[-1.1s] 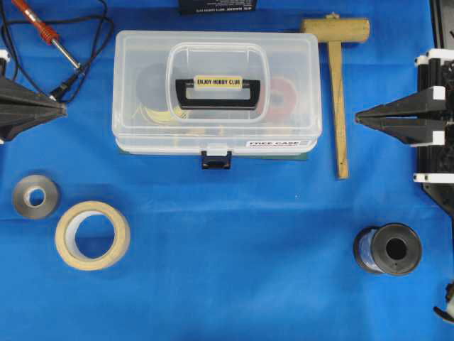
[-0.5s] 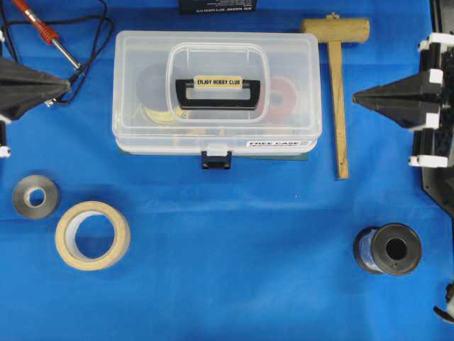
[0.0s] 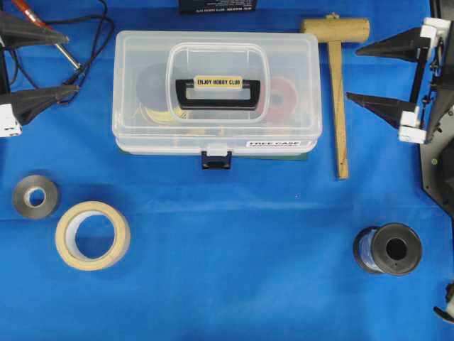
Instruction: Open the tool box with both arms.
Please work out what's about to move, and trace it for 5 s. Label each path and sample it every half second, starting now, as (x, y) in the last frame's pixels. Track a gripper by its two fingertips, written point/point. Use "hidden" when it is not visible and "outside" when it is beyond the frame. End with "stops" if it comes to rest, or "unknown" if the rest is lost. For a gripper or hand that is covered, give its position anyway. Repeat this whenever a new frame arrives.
translucent tool box lid: (217, 88) (217, 88) (217, 87) (217, 86) (218, 84) (218, 78) (218, 70) (219, 54) (220, 26) (220, 11) (218, 7)
robot's left gripper: (67, 34)/(78, 93) (87, 61)/(98, 111) (102, 63)/(114, 112) (111, 63)/(122, 110) (108, 57)/(120, 106) (102, 47)/(115, 98) (97, 22)/(115, 72) (95, 2)/(116, 52) outside/(115, 19) outside outside
robot's right gripper: (347, 101)/(359, 51) (332, 117)/(343, 73) (324, 119)/(336, 76) (319, 116)/(330, 72) (317, 113)/(329, 69) (322, 105)/(334, 58) (323, 91)/(338, 44) (325, 63)/(345, 17) (327, 34)/outside (321, 2)/outside outside

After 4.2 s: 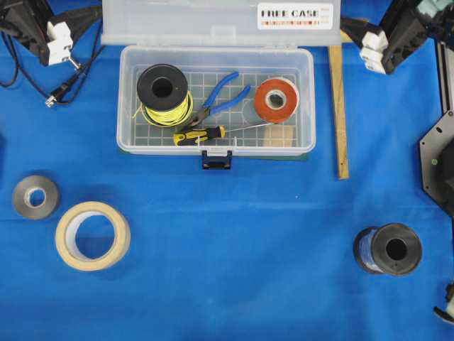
translucent tool box lid: (221, 14) (219, 9) (218, 5) stops
robot's left gripper: outside/(114, 10) outside outside outside outside outside (92, 38)/(103, 96) (77, 71)/(80, 128) (47, 83)/(49, 138) stops
robot's right gripper: (326, 22)/outside outside outside outside outside outside (312, 101)/(324, 53) (330, 134)/(335, 83) (364, 146)/(368, 98) stops

